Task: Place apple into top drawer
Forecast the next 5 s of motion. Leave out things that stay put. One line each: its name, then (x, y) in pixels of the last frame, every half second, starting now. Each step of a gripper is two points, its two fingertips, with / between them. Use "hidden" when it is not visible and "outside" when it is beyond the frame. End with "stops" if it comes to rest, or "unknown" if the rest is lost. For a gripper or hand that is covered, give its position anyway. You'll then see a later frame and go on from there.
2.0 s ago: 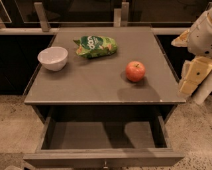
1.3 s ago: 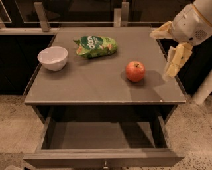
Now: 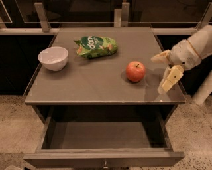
red apple: (135, 71) (135, 71) (135, 71) (135, 71) (135, 71) (135, 70) (133, 68) (132, 66) (132, 65) (134, 66) (142, 70)
robot gripper: (151, 60)/(160, 92) (146, 67)/(155, 95) (144, 64)/(153, 92) (139, 61)/(148, 88) (130, 61)/(140, 86) (130, 61)/(138, 85) (130, 61)/(134, 81) (131, 61)/(131, 78) (131, 60)/(131, 77) (133, 61)/(133, 78) (141, 62)/(142, 83)

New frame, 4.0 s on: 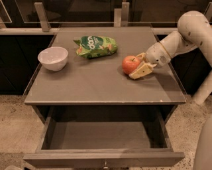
red apple: (132, 65) (134, 66) (142, 70) (148, 74) (146, 75) (149, 92) (152, 109) (151, 125) (145, 140) (144, 143) (142, 146)
robot gripper: (131, 60)/(131, 77) (133, 61)/(133, 78) (141, 62)/(142, 83) (147, 64)/(150, 87) (145, 66)/(148, 88) (146, 82)/(151, 107) (148, 98)/(153, 125) (147, 113)/(153, 142) (141, 128)/(148, 158) (139, 131)/(145, 161) (138, 135)/(143, 163)

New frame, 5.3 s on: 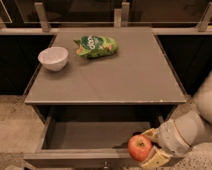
red apple: (140, 148) (136, 148) (131, 147) (124, 146) (119, 145) (118, 143) (117, 139) (116, 134) (115, 129) (112, 125) (106, 123)
robot gripper: (137, 137)/(141, 165) (134, 137)/(136, 164) (131, 137)/(130, 164) (125, 136)/(122, 162) (121, 135)/(117, 160) (120, 133)/(116, 158) (119, 130)/(115, 154) (119, 126)/(113, 149) (118, 121)/(111, 143) (119, 116)/(110, 142) (122, 112)/(111, 149)

